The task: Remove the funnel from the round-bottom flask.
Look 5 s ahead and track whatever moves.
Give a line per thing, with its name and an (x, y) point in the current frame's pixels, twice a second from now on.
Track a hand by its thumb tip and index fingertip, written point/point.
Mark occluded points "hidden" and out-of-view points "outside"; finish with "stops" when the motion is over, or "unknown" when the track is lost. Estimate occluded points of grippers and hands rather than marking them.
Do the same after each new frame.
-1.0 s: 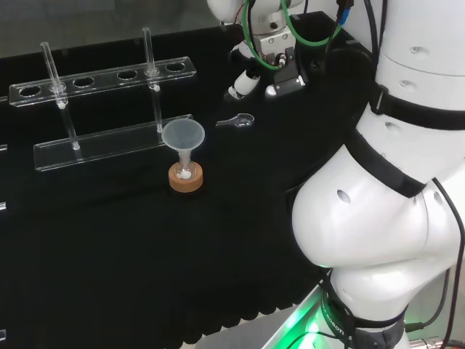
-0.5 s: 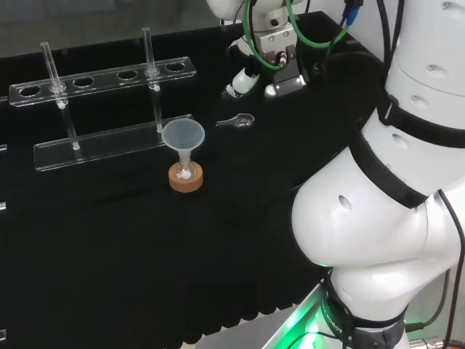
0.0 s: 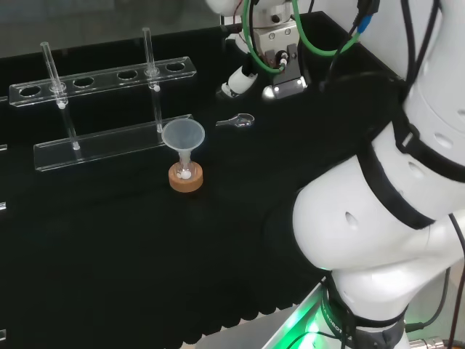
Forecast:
white robot hand: (219, 95)/(267, 97) (194, 118)/(249, 117) (186, 133)/(239, 129) (178, 147)/(229, 142) (170, 162)/(219, 154) (171, 164)/(218, 156) (171, 165)/(216, 158) (172, 166)/(215, 159) (173, 166)/(215, 160) (170, 161)/(213, 159) (166, 156)/(210, 158)

